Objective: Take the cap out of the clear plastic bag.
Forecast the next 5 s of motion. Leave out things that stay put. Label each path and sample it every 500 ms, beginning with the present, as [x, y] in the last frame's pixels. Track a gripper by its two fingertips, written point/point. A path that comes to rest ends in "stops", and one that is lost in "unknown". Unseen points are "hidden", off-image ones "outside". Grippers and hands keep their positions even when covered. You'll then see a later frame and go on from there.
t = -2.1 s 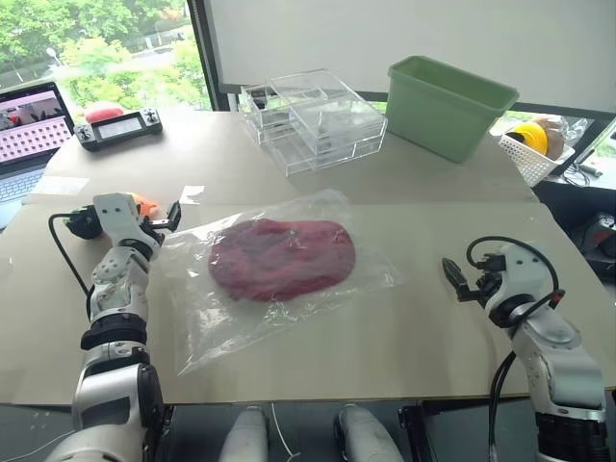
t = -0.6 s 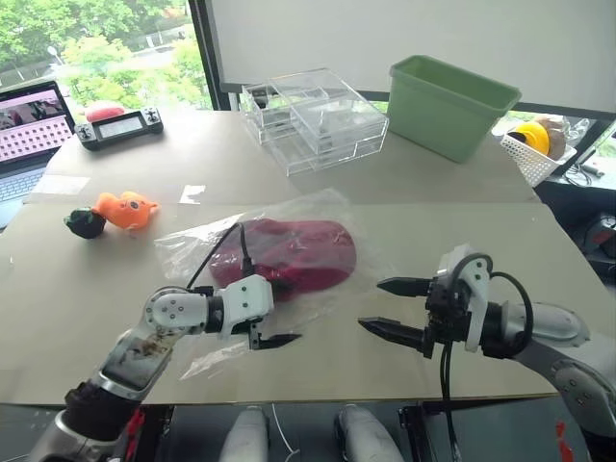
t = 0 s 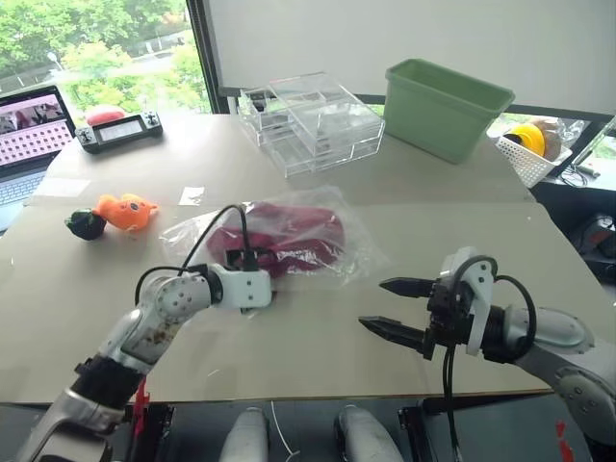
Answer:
red baseball cap: [275, 239] [264, 227] [267, 222] [272, 228] [283, 254] [269, 244] [254, 216] stops
clear plastic bag: [272, 245] [262, 229] [258, 226] [263, 233] [274, 259] [257, 250] [240, 225] stops
left gripper: [276, 292]/[273, 254] [260, 249]/[250, 222] [252, 243]/[248, 236] [249, 248]/[246, 243] [247, 265]/[247, 260] [236, 255]/[236, 250] [235, 251]/[236, 237] [253, 290]/[253, 257] [299, 300]/[289, 263] [322, 280]/[313, 247] [322, 270]/[320, 248]
right gripper: [359, 319]/[379, 284] [358, 315]/[379, 282] [358, 312]/[381, 280] [359, 308]/[383, 276] [364, 298]/[388, 267] [362, 296]/[386, 266] [359, 296]/[383, 266] [356, 298]/[380, 267] [359, 295]/[383, 265] [369, 295]/[394, 266] [370, 295]/[395, 267]

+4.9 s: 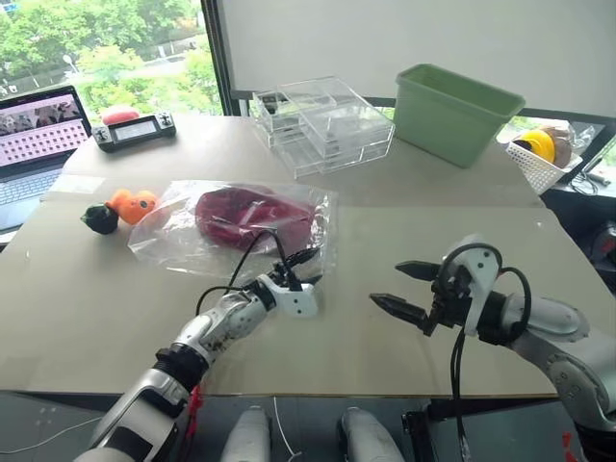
red baseball cap: [255, 219] [259, 220] [247, 238] [232, 246] [219, 248] [205, 251] [207, 244] [222, 232] [225, 228] stops
clear plastic bag: [239, 229] [241, 226] [221, 240] [200, 247] [190, 248] [179, 250] [182, 242] [194, 229] stops
left gripper: [322, 275]/[320, 248] [321, 251]/[320, 246] [271, 292]/[269, 288] [210, 308]/[206, 299] [174, 313]/[164, 290] [138, 318]/[122, 282] [126, 285]/[91, 257] [156, 249]/[123, 231] [172, 238]/[165, 228] [244, 264]/[224, 238] [242, 284]/[224, 251]
right gripper: [370, 295]/[395, 267] [370, 295]/[395, 267] [370, 300]/[395, 271] [368, 302]/[393, 274] [364, 303]/[388, 274] [361, 303]/[384, 275] [360, 303]/[382, 275] [358, 302]/[380, 274] stops

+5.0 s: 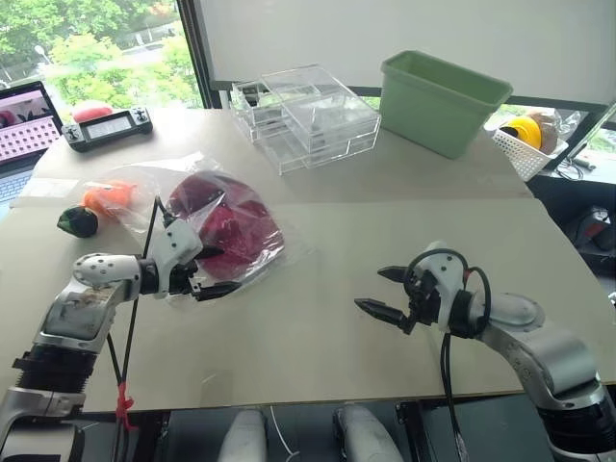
red baseball cap: [224, 226] [224, 226] [225, 226] [225, 226] [225, 226] [225, 226] [223, 228] [234, 223] stops
left gripper: [242, 284]/[224, 251] [235, 275]/[217, 253] [236, 251]/[230, 243] [245, 263]/[235, 240] [239, 280]/[222, 242] [236, 264]/[216, 241] [232, 252]/[228, 248] [243, 235]/[240, 231] [252, 226]/[249, 222] [248, 224]/[245, 220] [253, 220]/[250, 217]
right gripper: [354, 300]/[376, 272] [353, 299]/[376, 271] [352, 298]/[375, 270] [347, 296]/[370, 270] [339, 294]/[362, 267] [334, 291]/[356, 264] [334, 290]/[356, 263] [305, 267]/[321, 229] [278, 257]/[290, 216] [269, 267]/[279, 223] [267, 275]/[271, 234]

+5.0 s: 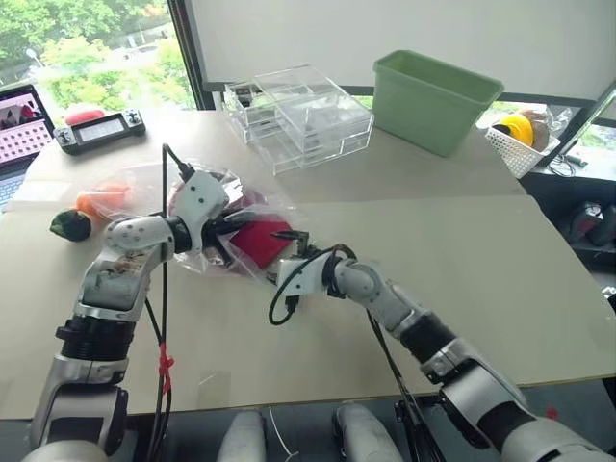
red baseball cap: [234, 220] [237, 220] [232, 218] [244, 219] [279, 205] [330, 165] [362, 107] [333, 172] [328, 228] [327, 228] [318, 225]
clear plastic bag: [194, 218] [197, 218] [194, 218] [202, 219] [214, 222] [224, 225] [249, 226] [267, 237] [264, 241] [263, 239] [251, 234]
left gripper: [253, 220]/[250, 217] [257, 228]/[254, 224] [262, 225]/[259, 221] [263, 228]/[260, 224] [264, 241]/[260, 237] [264, 260]/[259, 255] [260, 281]/[259, 277] [262, 288]/[263, 283] [263, 305]/[268, 286] [251, 305]/[253, 274] [217, 269]/[204, 257]
right gripper: [267, 275]/[271, 234] [262, 266]/[269, 226] [263, 243]/[262, 236] [280, 244]/[280, 237] [333, 226]/[334, 218] [408, 174]/[409, 165] [432, 135]/[435, 126] [367, 211]/[371, 203] [341, 279]/[352, 260] [349, 280]/[372, 250] [371, 261]/[398, 243]

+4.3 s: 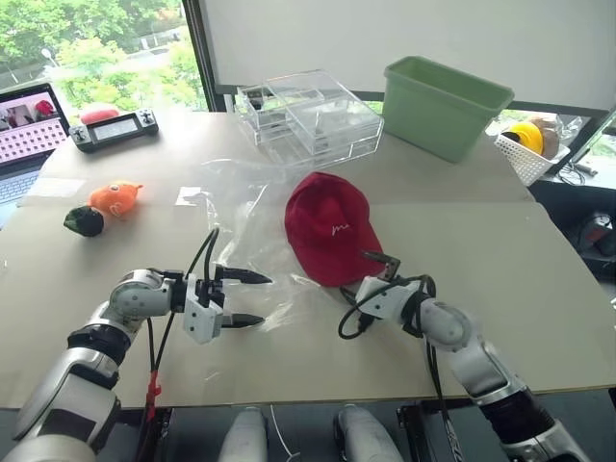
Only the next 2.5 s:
red baseball cap: [331, 229] [321, 226] [312, 224] [295, 221] [299, 221] [309, 218]
clear plastic bag: [268, 241] [256, 236] [244, 231] [224, 228] [232, 229] [243, 225]
left gripper: [265, 320]/[272, 281] [231, 283]/[223, 264] [197, 247]/[174, 246] [156, 225]/[120, 241] [170, 218]/[133, 225] [187, 213]/[151, 218]
right gripper: [341, 288]/[362, 253] [362, 269]/[388, 246] [384, 249]/[414, 238] [409, 241]/[446, 240] stops

